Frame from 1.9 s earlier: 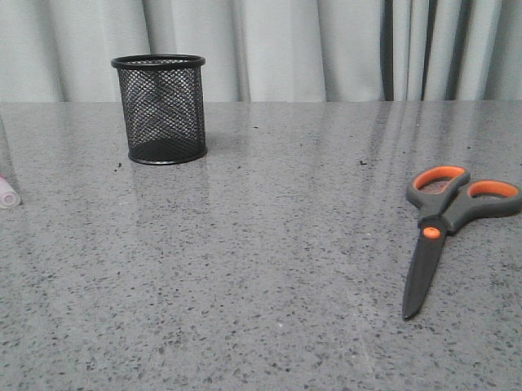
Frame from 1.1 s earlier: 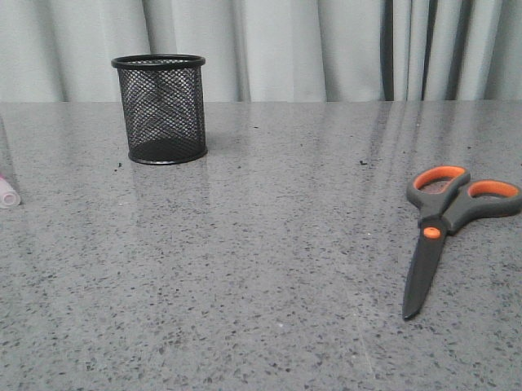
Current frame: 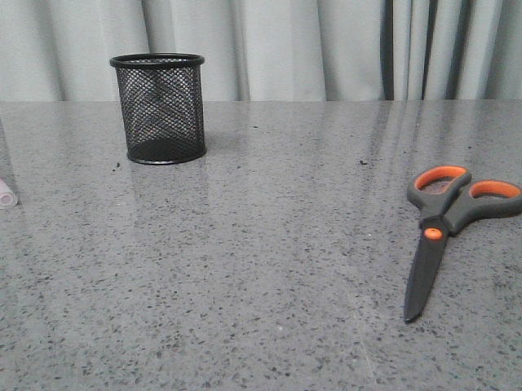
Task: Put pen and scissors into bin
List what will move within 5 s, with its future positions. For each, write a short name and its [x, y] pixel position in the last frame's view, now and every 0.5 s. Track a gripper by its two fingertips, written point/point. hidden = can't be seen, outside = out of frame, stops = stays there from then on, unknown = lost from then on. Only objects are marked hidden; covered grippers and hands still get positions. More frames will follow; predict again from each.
pink pen: [6, 192] [6, 192] [6, 192] [6, 192] [6, 192] hidden hidden [156, 66] [149, 92] stops
robot's left gripper: outside outside outside/[42, 94] [20, 188]/[63, 173] [25, 198]/[39, 196] [113, 17]/[120, 13] outside [225, 32]/[237, 28] outside outside outside
robot's right gripper: outside outside outside outside outside outside outside outside outside [451, 122]/[519, 153] [407, 196]/[475, 224]

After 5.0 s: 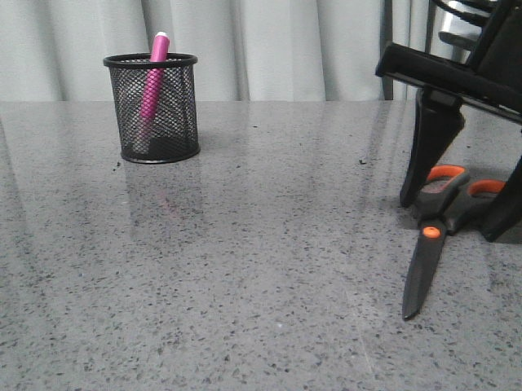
pink pen: [151, 93] [151, 93] [151, 93] [151, 93] [150, 93] [150, 94] [149, 95] [149, 95] [166, 93] [180, 91] [183, 91]
grey and orange scissors: [445, 220] [441, 220] [435, 221] hidden hidden hidden [147, 20] [130, 18] [146, 52] [155, 66] [157, 66]
black mesh bin: [154, 108] [154, 108] [154, 108] [154, 108] [154, 108] [153, 108] [153, 108] [153, 108] [161, 106] [167, 106] [169, 106]
robot's right gripper: [407, 196]/[475, 224] [404, 237]/[475, 242] [417, 238]/[449, 239] outside outside [155, 10]/[173, 14] outside outside [146, 40]/[163, 42] [146, 44]/[170, 48] outside

